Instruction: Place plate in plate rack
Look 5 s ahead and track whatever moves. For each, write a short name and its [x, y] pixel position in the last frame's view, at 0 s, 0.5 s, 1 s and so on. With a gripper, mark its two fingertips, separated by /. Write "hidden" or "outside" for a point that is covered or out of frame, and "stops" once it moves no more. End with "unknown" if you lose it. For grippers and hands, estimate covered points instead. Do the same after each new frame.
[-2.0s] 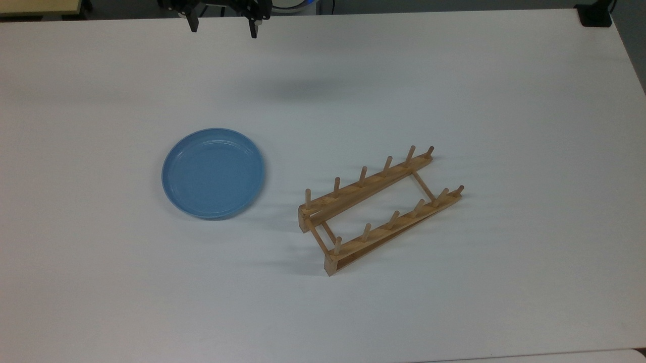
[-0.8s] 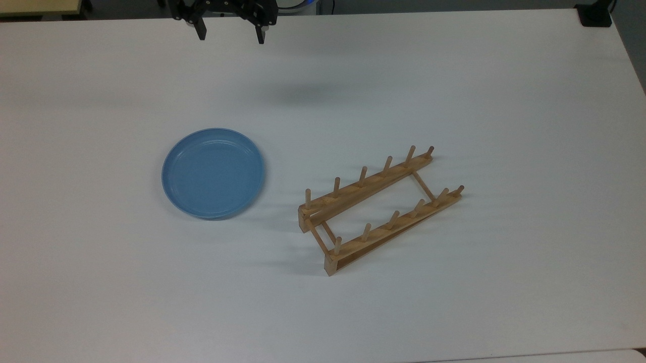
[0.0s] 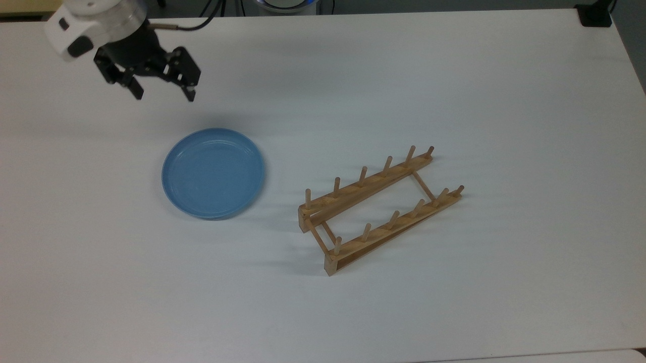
blue plate: [213, 173] [213, 173] [213, 173] [213, 173] [211, 173] [209, 173] [208, 173] [207, 173] [208, 177] [207, 180] [189, 165]
gripper: [144, 95]/[192, 97] [134, 132]/[172, 134] [141, 148]/[170, 150] [143, 158]/[170, 161] [145, 165]/[164, 167] [151, 167]/[165, 168] [153, 168]/[164, 169] [160, 170]/[169, 171] [162, 172]/[165, 173] [159, 172]/[161, 172] [136, 154]/[138, 154]

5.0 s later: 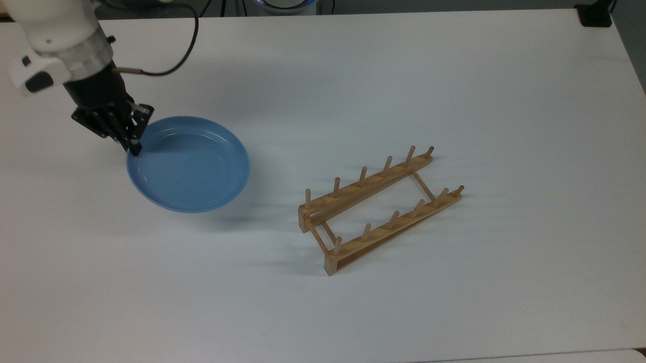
blue plate: [188, 164] [180, 136] [231, 139] [288, 151] [323, 159] [335, 164] [334, 173] [339, 170] [343, 170] [348, 176] [354, 181]
gripper: [135, 153]/[137, 153] [111, 119]/[114, 119] [143, 112]/[148, 113] [215, 124]/[220, 124] [260, 124]/[264, 125] [292, 138]/[295, 138] [295, 149]/[298, 150] [307, 143]/[309, 144] [313, 147]/[315, 147] [310, 147]/[334, 153] [316, 136]/[362, 150]

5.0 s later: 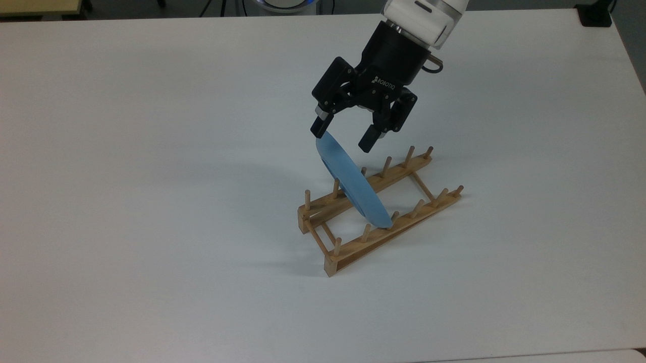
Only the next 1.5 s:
blue plate: [353, 180] [359, 187] [365, 197] [364, 196]
gripper: [316, 136]/[361, 150] [329, 134]/[388, 153] [320, 122]/[381, 134] [270, 68]/[328, 74]

